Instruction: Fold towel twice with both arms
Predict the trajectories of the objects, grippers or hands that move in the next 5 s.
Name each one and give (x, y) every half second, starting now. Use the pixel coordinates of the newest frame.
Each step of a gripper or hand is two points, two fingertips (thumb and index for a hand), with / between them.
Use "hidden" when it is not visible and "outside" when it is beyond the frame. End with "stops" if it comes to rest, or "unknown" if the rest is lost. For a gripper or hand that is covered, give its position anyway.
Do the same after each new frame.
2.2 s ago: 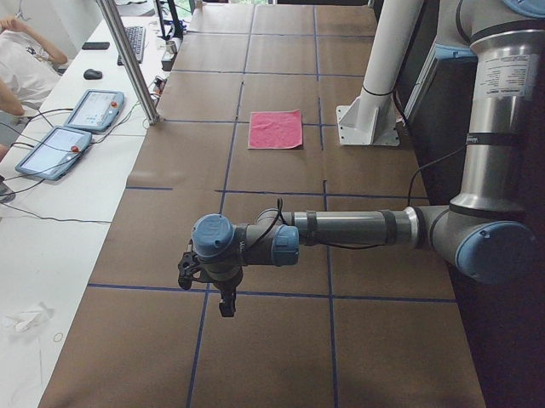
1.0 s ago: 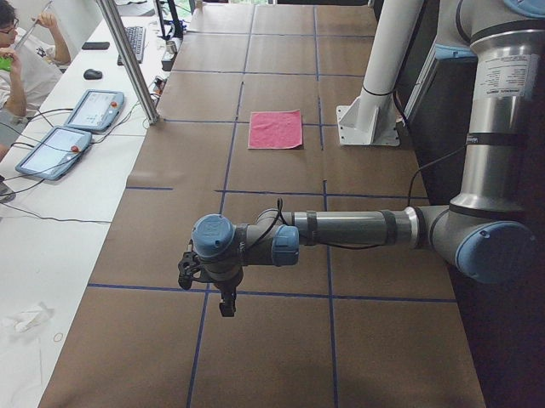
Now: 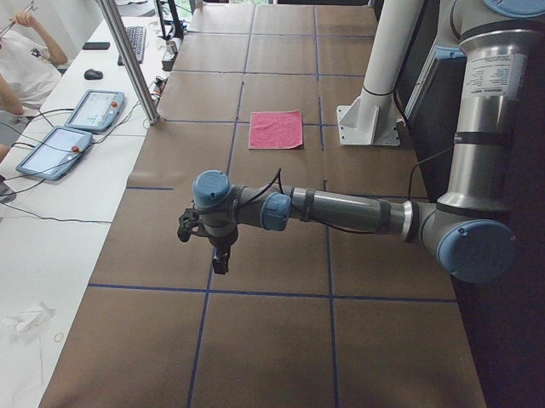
reacher stick with green handle: (9, 28) (12, 28) (15, 28) (19, 27) (21, 26) (20, 26) (19, 26) (18, 25) (13, 25) stops
right gripper: (217, 274)/(225, 274) (235, 200)/(241, 201) (257, 165)/(262, 165) (281, 152)/(285, 150) (298, 142)/(302, 139) (298, 144)/(302, 141) (298, 146)/(302, 144) (298, 147)/(301, 145) (298, 145)/(301, 144) stops
left gripper: outside outside outside outside (256, 20)/(259, 19) (256, 22)/(259, 21) (256, 24)/(260, 23) (258, 31)/(261, 30) (266, 54)/(269, 53) (274, 76)/(277, 74) (285, 88)/(288, 86)
hand on the right: (17, 20)/(12, 20) (24, 18)/(19, 19) (28, 20)/(23, 20) (30, 23)/(25, 22) (32, 24)/(26, 24) (32, 24)/(26, 23) (32, 23)/(26, 23) (30, 22)/(25, 22) (23, 20)/(17, 20) (17, 18)/(11, 18) (17, 20)/(11, 20)

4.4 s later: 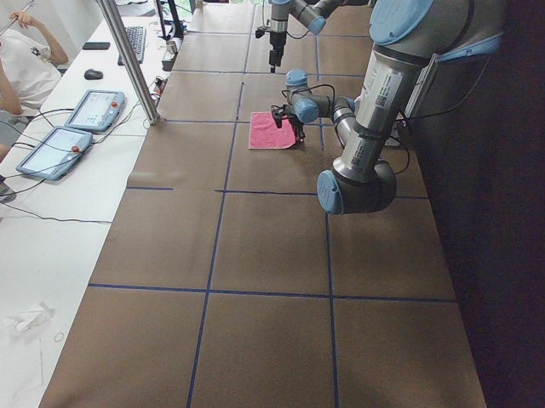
pink and grey towel: (274, 129) (274, 129) (273, 129) (273, 129) (273, 129) (273, 129) (272, 129) (271, 128) (268, 128) (265, 128) (262, 129)
reacher stick with green handle: (9, 25) (9, 27) (10, 28) (11, 23) (13, 14) (15, 5) (16, 3) (18, 2) (23, 2) (28, 2) (35, 2)
right gripper: (298, 144)/(301, 143) (297, 143)/(300, 142) (297, 141)/(299, 141) (296, 141)/(299, 140) (296, 141)/(299, 140) (296, 141)/(299, 140) (293, 140)/(296, 139) (288, 140)/(290, 139) (277, 140)/(280, 139) (267, 141)/(269, 140) (259, 142)/(261, 141)
left gripper: (272, 73)/(275, 71) (283, 85)/(286, 84) (294, 97)/(297, 96) (298, 104)/(301, 102) (298, 106)/(301, 105) (298, 109)/(301, 108) (296, 106)/(298, 105) (291, 103)/(294, 102) (281, 103)/(284, 102) (271, 104)/(273, 103) (263, 105)/(266, 104)
hand on the right: (17, 18)/(11, 18) (17, 20)/(11, 20) (16, 22)/(10, 22) (17, 20)/(11, 19) (18, 15)/(13, 13) (19, 11)/(14, 6) (21, 7)/(15, 4) (22, 5)/(16, 2) (25, 5)/(19, 2) (28, 4)/(22, 3) (33, 4)/(28, 3)

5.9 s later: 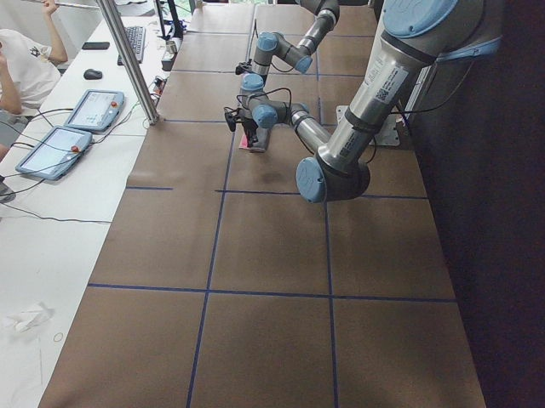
reacher stick with green handle: (51, 3) (32, 8) (25, 11) (23, 13) (22, 16) (27, 17) (34, 17) (32, 17) (31, 17) (29, 16) (26, 15)
right gripper: (250, 146)/(252, 145) (248, 146)/(251, 145) (251, 147)/(255, 145) (257, 148)/(261, 145) (262, 149)/(268, 145) (264, 150)/(270, 145) (263, 150)/(269, 145) (262, 146)/(267, 142) (261, 142)/(265, 140) (260, 134)/(264, 131) (260, 121)/(264, 118)
left gripper: (255, 108)/(257, 107) (253, 106)/(257, 105) (249, 99)/(254, 97) (244, 90)/(250, 86) (238, 81)/(245, 75) (236, 77)/(244, 70) (236, 75)/(244, 68) (237, 73)/(245, 66) (238, 71)/(246, 64) (242, 65)/(250, 59) (249, 56)/(256, 50)
hand on the right: (47, 5)/(43, 2) (44, 6)/(41, 3) (43, 7)/(39, 3) (42, 6)/(38, 3) (40, 6)/(37, 3) (40, 6)/(37, 3) (39, 6)/(36, 3) (33, 6)/(30, 3) (28, 7)/(24, 3) stops

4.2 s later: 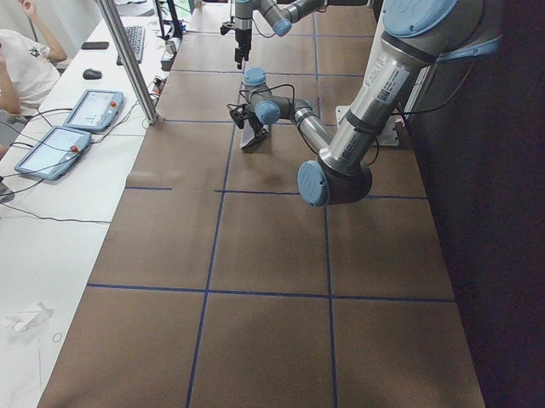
pink and grey towel: (254, 128) (254, 124) (255, 120) stops
right gripper: (261, 140)/(264, 139) (260, 128)/(264, 125) (259, 116)/(264, 112) (258, 108)/(264, 104) (257, 113)/(262, 110) (247, 138)/(253, 136) (231, 176)/(238, 177) (215, 241)/(224, 241) (218, 296)/(228, 296) (233, 321)/(243, 321) (233, 319)/(243, 320)
left gripper: (238, 70)/(246, 63) (245, 61)/(252, 55) (252, 52)/(259, 47) (256, 44)/(263, 40) (256, 38)/(261, 36) outside outside outside outside outside outside
hand on the right: (26, 7)/(21, 3) (26, 7)/(22, 3) (26, 7)/(23, 3) (26, 7)/(22, 4) (24, 7)/(20, 4) (23, 7)/(19, 3) (24, 6)/(19, 2) (22, 6)/(18, 2) (22, 7)/(18, 3) (23, 9)/(19, 6) (25, 20)/(21, 17)

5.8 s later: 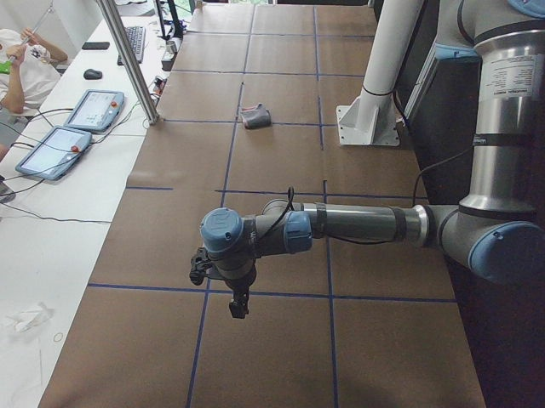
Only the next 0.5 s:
hand on the left: (15, 53)/(9, 52) (18, 53)/(21, 52)

